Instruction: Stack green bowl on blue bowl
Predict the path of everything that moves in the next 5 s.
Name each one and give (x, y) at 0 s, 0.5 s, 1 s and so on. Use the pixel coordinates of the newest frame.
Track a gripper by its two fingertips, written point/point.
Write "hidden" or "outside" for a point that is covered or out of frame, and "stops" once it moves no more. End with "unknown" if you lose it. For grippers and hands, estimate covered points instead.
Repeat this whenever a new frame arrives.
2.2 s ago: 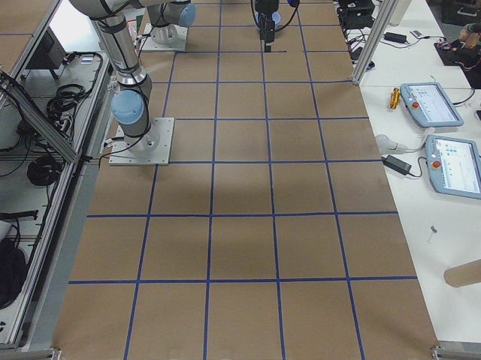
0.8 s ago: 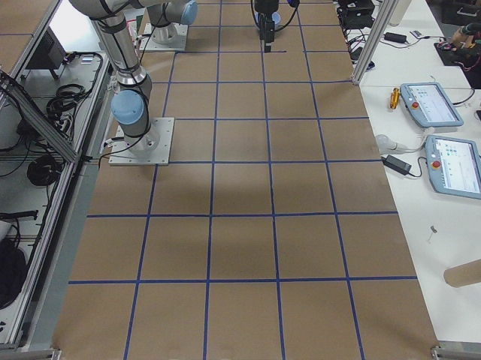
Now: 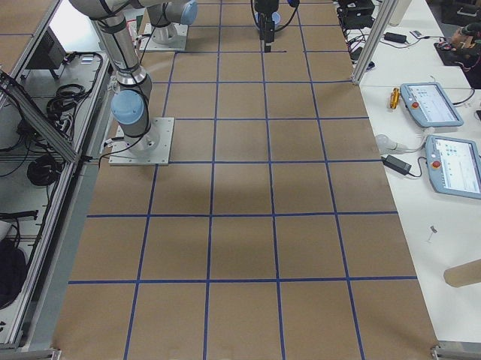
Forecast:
robot's left gripper: outside outside outside outside outside outside outside outside outside (265, 7)/(264, 7) (262, 12)/(261, 12)

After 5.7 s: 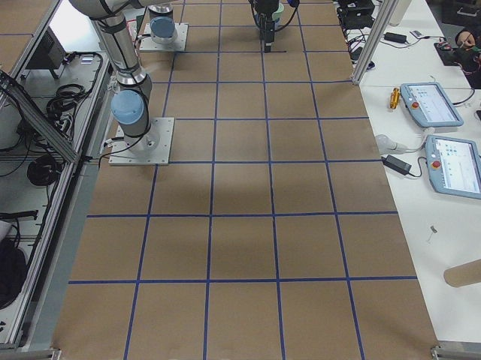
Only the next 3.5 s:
robot's left gripper: (258, 14)/(257, 14) (258, 14)/(255, 15) (262, 2)/(250, 9) outside/(254, 2) outside outside outside outside

